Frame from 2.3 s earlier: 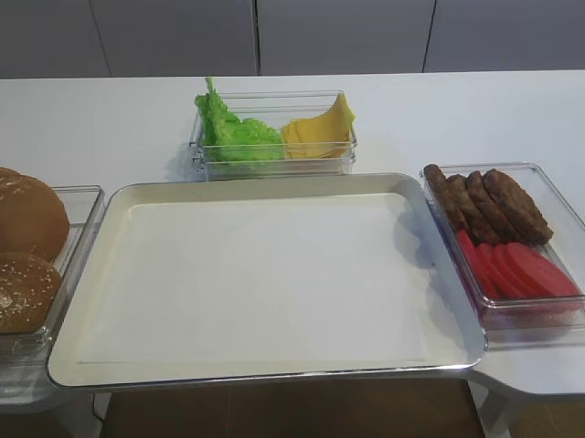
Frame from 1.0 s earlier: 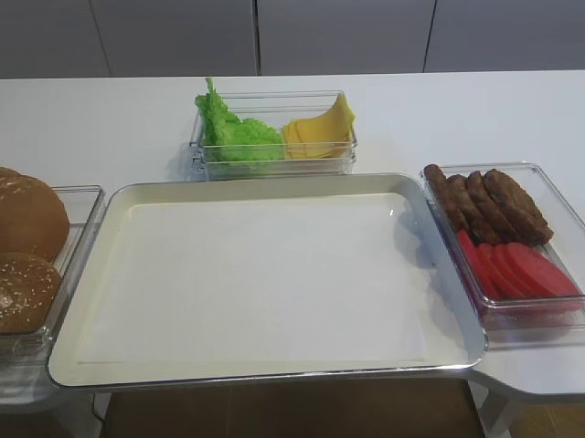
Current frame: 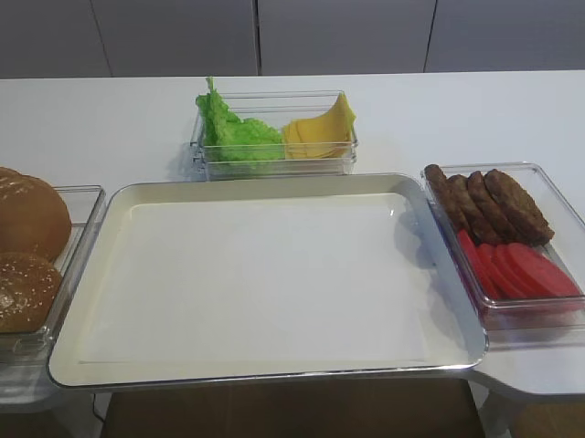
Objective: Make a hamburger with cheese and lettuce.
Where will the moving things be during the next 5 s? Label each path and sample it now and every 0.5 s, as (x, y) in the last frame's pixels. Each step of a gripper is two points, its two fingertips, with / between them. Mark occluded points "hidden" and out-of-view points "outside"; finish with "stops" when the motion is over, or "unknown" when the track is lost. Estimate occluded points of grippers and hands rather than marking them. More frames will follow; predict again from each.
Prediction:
bottom bun half: (2, 204) (2, 204) (2, 203) (1, 199) (1, 189) (0, 172) hidden (31, 112) (79, 118) (143, 134) (195, 156)
plain brown bun half: (22, 219) (24, 218) (22, 217) (20, 215) (21, 212) (28, 212) (34, 216) stops
sesame bun top: (16, 293) (16, 293) (17, 289) (17, 285) stops
clear plastic bun container: (29, 270) (29, 270) (28, 266) (27, 261) stops
robot's left gripper: outside outside outside outside outside outside outside outside (40, 101)/(47, 104) (168, 107)/(171, 115) (248, 151)/(249, 161)

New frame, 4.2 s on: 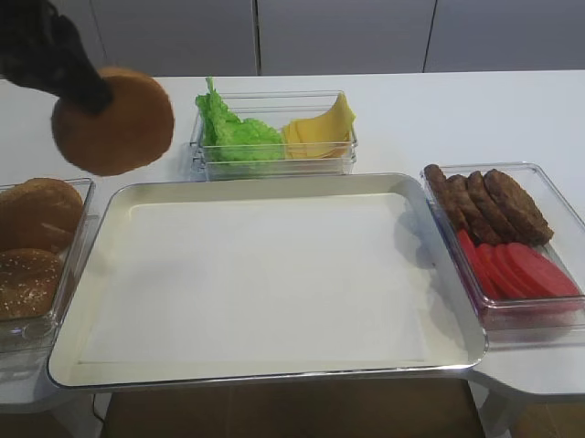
bottom bun half: (112, 121) (164, 143) (215, 165) (267, 186) (275, 200) (282, 213) (284, 218) (283, 219) (282, 222) (280, 228) (280, 247)
white paper sheet: (257, 279) (257, 279) (257, 279) (257, 279) (257, 279) (257, 279) (257, 279) (257, 279) (263, 278) (269, 276) (269, 276)
robot's left gripper: (83, 103)/(89, 109) (205, 135)/(208, 144) (259, 166)/(259, 175) (263, 171)/(264, 181) (266, 183)/(266, 193) (281, 204)/(280, 214) (280, 206)/(280, 216) (278, 208)/(278, 218) (276, 210)/(276, 220) (275, 214)/(277, 234) (277, 229)/(281, 254)

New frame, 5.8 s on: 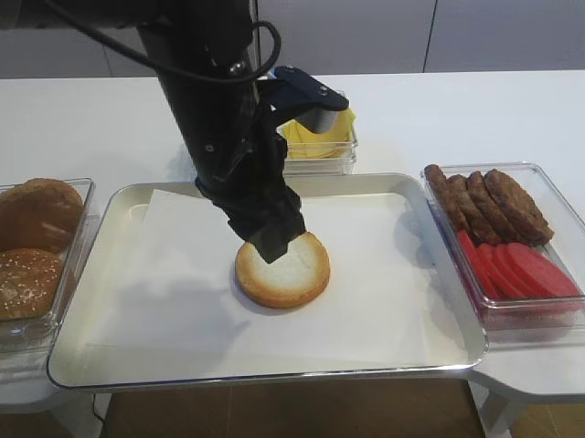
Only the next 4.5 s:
robot's left gripper: (256, 235)/(276, 259) (246, 202)/(277, 211) (233, 154)/(266, 161) (164, 135)/(200, 144) (1, 166)/(34, 189) outside outside stops

